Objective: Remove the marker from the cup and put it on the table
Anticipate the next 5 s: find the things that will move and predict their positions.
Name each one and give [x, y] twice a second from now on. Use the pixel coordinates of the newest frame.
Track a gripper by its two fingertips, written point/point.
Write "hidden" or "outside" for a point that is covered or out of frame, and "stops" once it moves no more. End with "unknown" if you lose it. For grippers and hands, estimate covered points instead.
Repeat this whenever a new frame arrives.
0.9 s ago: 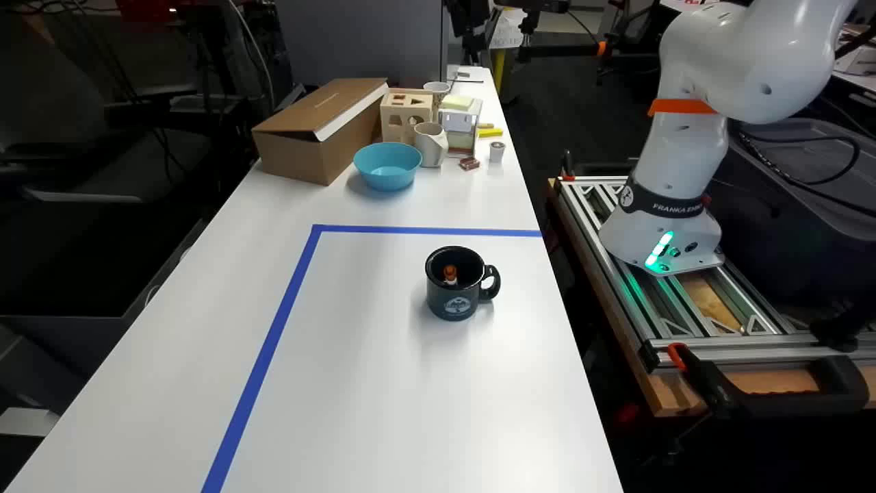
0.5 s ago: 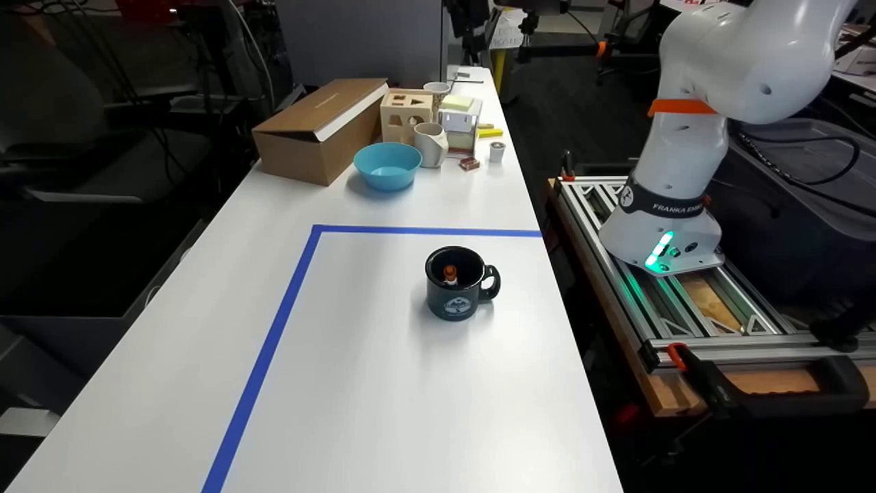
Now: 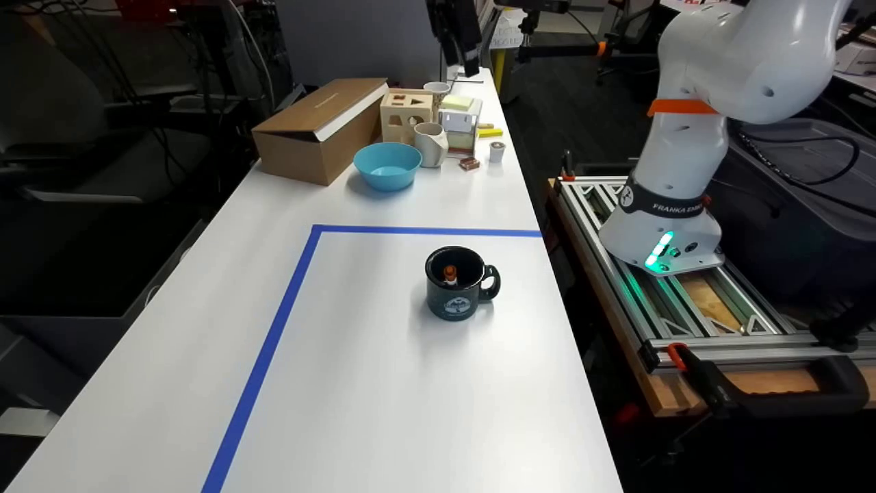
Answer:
marker with orange cap: [452, 283] [452, 283] [452, 283] [452, 283] [452, 283] [452, 284] [452, 280] [440, 247] [428, 214] [417, 201] [406, 221]
gripper: [452, 65]/[472, 76] [432, 139]/[459, 145] [438, 184]/[472, 191] [439, 218]/[480, 226] [427, 249]/[472, 258] [439, 269]/[474, 275] [450, 274]/[461, 276] [452, 258]/[462, 259] [427, 201]/[436, 203] [403, 178]/[409, 180] [394, 209]/[398, 211]

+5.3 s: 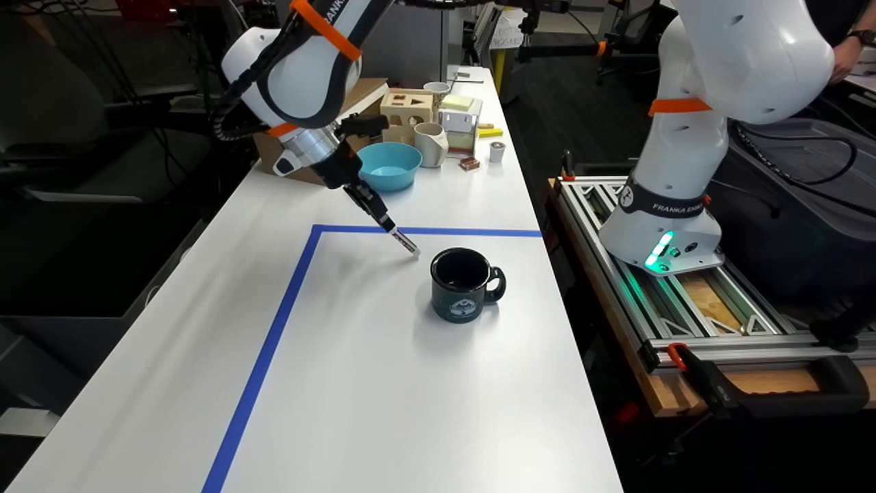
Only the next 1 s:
marker with orange cap: [400, 237] [396, 249] [393, 260]
gripper: [387, 224]/[391, 226] [377, 240]/[380, 243] [376, 243]/[385, 251]

